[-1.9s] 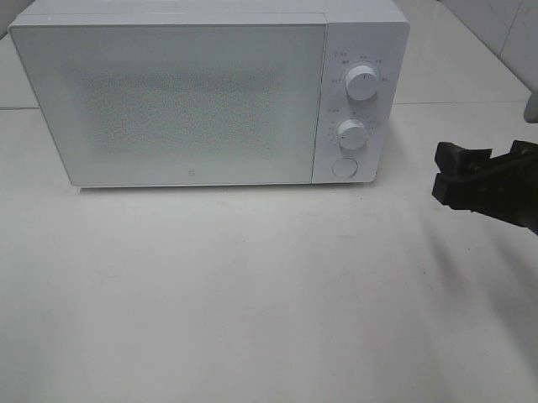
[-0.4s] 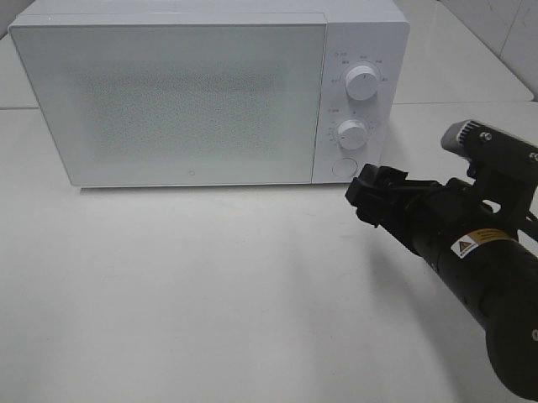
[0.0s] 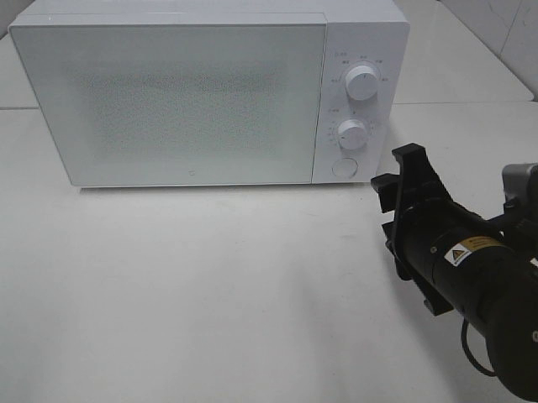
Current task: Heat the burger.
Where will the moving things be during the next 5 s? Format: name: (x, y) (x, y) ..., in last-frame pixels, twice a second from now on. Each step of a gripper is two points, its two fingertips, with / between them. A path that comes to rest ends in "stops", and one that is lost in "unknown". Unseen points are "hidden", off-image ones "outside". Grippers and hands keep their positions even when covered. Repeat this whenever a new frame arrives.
white microwave door: (180, 104) (180, 104) (180, 104) (180, 104) (180, 104) (180, 104) (180, 104) (180, 104) (171, 126) (132, 161) (101, 179)
right gripper: (381, 191)/(380, 182) (381, 216)/(382, 207) (368, 205)/(369, 196) (356, 195)/(356, 186) (351, 185)/(352, 177) (349, 177)/(350, 170) (345, 174)/(346, 167) (344, 171)/(344, 164) stops

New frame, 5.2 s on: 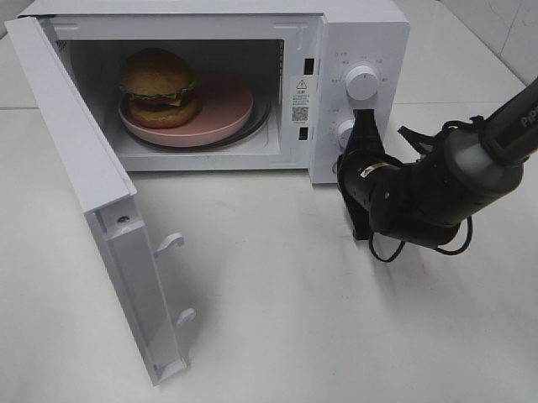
right gripper: (344, 170)/(344, 163) (349, 180)/(349, 172) (340, 184)/(345, 175) (351, 202)/(361, 192) (371, 211)/(380, 204) (403, 216)/(413, 207) (412, 213)/(432, 199) (380, 202)/(408, 182) (322, 190)/(348, 170) (276, 175)/(300, 157) (242, 160)/(264, 144)

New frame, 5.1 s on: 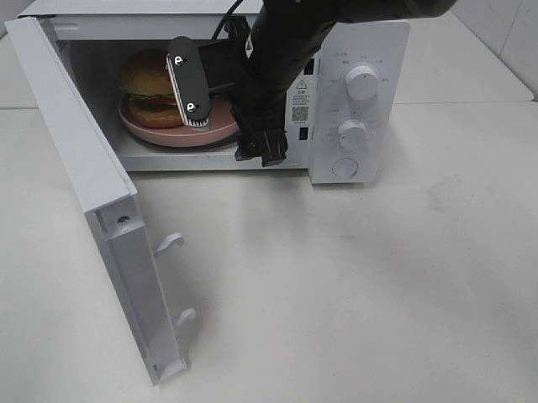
pink plate: (187, 109) (187, 109) (187, 109) (187, 109) (191, 109) (198, 108) (202, 109) (201, 114) (203, 121) (219, 143) (250, 155)
burger with lettuce: (159, 88) (159, 88) (159, 88) (159, 88) (164, 87) (174, 85) (177, 87) (174, 91) (172, 100) (183, 125) (211, 137)
right gripper: (237, 159)/(260, 142) (216, 163)/(236, 138) (202, 162)/(223, 133) (200, 158)/(218, 131) (206, 151)/(217, 132) (212, 144)/(216, 135) (215, 145)/(218, 138) (219, 152)/(224, 143) (237, 158)/(241, 150) (270, 177)/(273, 168) (308, 188)/(311, 179)

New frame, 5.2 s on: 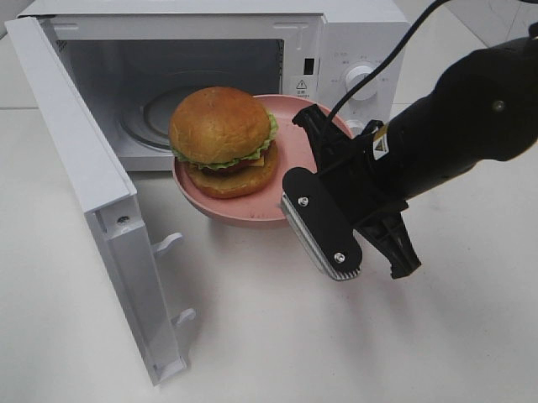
pink plate: (264, 161) (300, 177) (343, 193) (408, 195) (473, 196) (536, 197) hidden hidden hidden hidden hidden
burger with lettuce: (224, 142) (261, 151) (302, 160) (381, 159) (459, 157) (536, 155) hidden hidden hidden hidden hidden
right gripper: (325, 193)/(329, 184) (364, 217)/(367, 207) (393, 277)/(385, 261) outside outside outside outside outside outside (536, 272)/(536, 263) (526, 288)/(535, 278)

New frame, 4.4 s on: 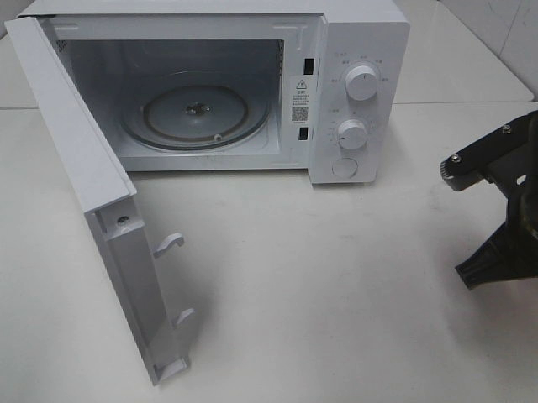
right gripper: (536, 269)/(536, 260) (530, 284)/(536, 274) (512, 300)/(526, 290) (496, 304)/(528, 291) (492, 281)/(531, 272) (492, 267)/(532, 269) (486, 264)/(530, 275) outside outside outside outside

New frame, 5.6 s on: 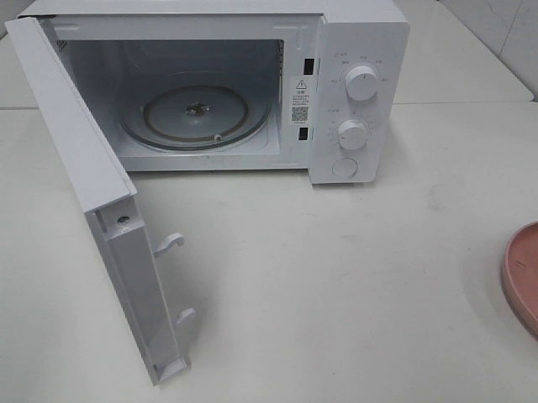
white microwave door: (95, 182) (95, 182) (95, 182) (95, 182) (95, 182) (95, 182) (95, 182) (95, 182) (105, 177) (140, 155) (174, 122)
left gripper: outside outside outside outside outside outside outside outside (49, 142)/(55, 148) (94, 133)/(100, 138) (147, 102)/(154, 105)

